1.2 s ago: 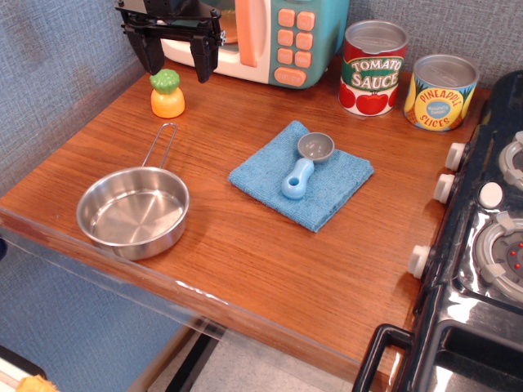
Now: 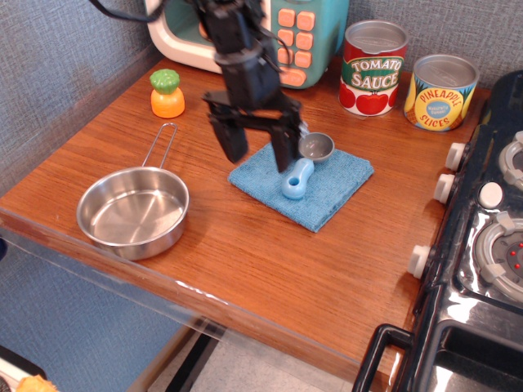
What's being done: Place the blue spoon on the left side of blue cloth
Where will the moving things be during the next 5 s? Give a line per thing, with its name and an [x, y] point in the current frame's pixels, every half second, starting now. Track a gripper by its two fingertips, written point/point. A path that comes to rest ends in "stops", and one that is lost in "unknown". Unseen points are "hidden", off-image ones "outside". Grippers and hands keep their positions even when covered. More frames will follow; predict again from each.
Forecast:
blue spoon with gray scoop: [308, 164] [308, 164] [308, 164] [309, 165] [311, 166] [312, 167] [311, 166] [299, 154] [244, 102] [237, 108] [229, 113]
black robot gripper: [235, 160]/[285, 170] [249, 165]/[300, 179] [264, 171]/[314, 189] [281, 181]/[312, 193] [281, 183]/[317, 196] [277, 184]/[323, 200] [279, 190]/[315, 204] [275, 182]/[302, 190] [222, 132]/[249, 136] [213, 130]/[241, 136] [203, 127]/[234, 136]

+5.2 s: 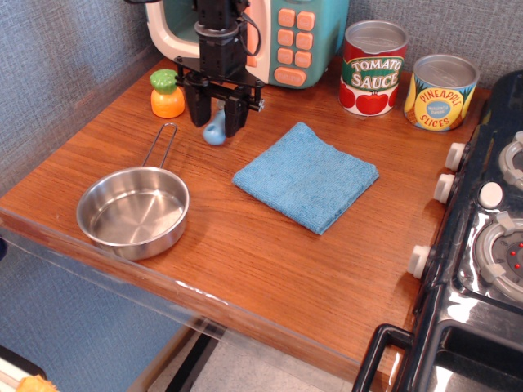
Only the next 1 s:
black robot gripper: [199, 126]/[230, 136] [194, 120]/[233, 132] [191, 117]/[235, 130]

